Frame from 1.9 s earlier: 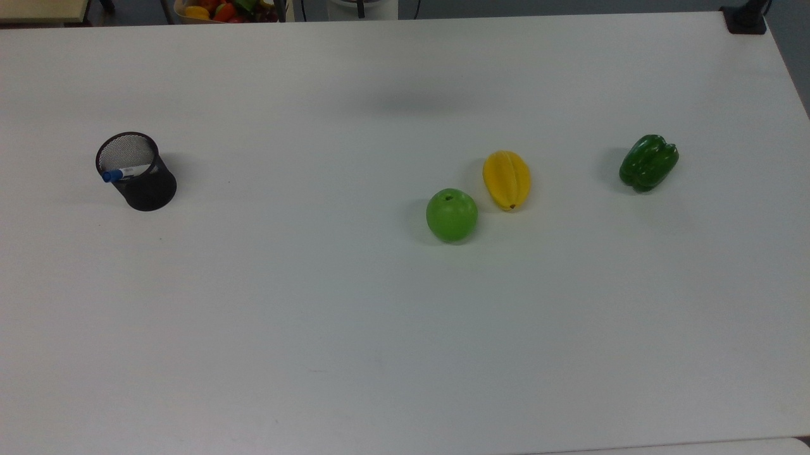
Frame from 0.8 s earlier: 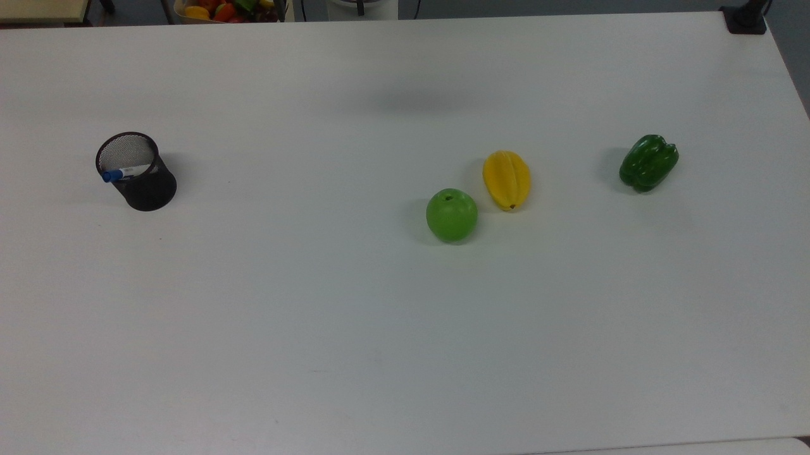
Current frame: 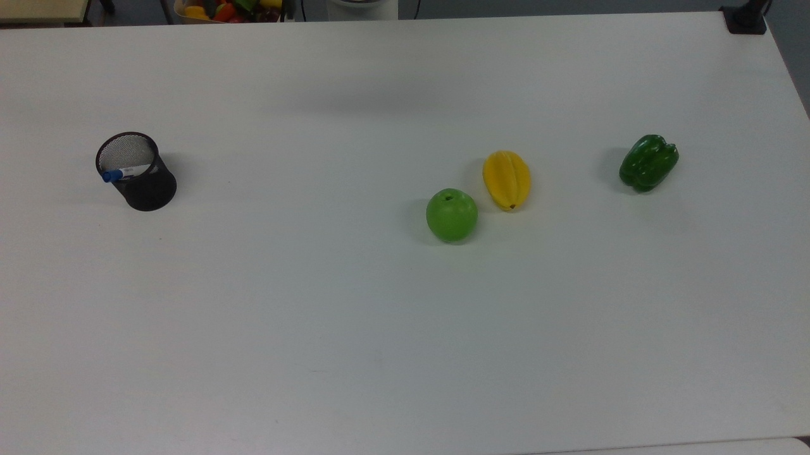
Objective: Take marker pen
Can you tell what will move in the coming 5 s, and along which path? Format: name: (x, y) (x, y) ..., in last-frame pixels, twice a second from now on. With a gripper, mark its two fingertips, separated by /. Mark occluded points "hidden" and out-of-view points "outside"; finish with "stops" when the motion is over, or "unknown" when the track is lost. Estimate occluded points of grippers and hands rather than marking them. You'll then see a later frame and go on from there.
white marker with blue cap: (133, 172) (133, 172) (133, 172) (133, 172) (133, 172) (133, 172) (134, 169) (118, 153) (104, 109) (205, 64) (349, 54)
gripper: (217, 19)/(293, 27) (129, 63)/(199, 82) (71, 112)/(131, 139) (76, 144)/(129, 165) (86, 180)/(126, 196) (99, 186)/(122, 194) (111, 187)/(121, 191) (100, 180)/(110, 183) (51, 119)/(64, 123) (173, 81)/(187, 83) (345, 87)/(358, 88)

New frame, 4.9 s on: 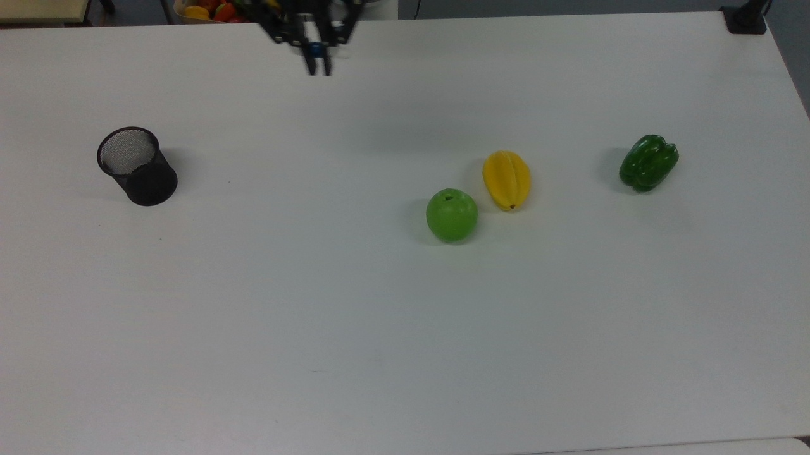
white marker with blue cap: (329, 52) (439, 62) (473, 85) (454, 108) (439, 123) (422, 130) (410, 135) (419, 135) (421, 135) (419, 134) (425, 134)
gripper: (315, 86)/(328, 87) (451, 108)/(463, 109) (496, 138)/(507, 138) (470, 164)/(480, 165) (455, 179)/(465, 179) (447, 185)/(463, 186) (430, 181)/(483, 183) (418, 157)/(476, 163) (372, 50)/(441, 68) outside/(393, 3) outside

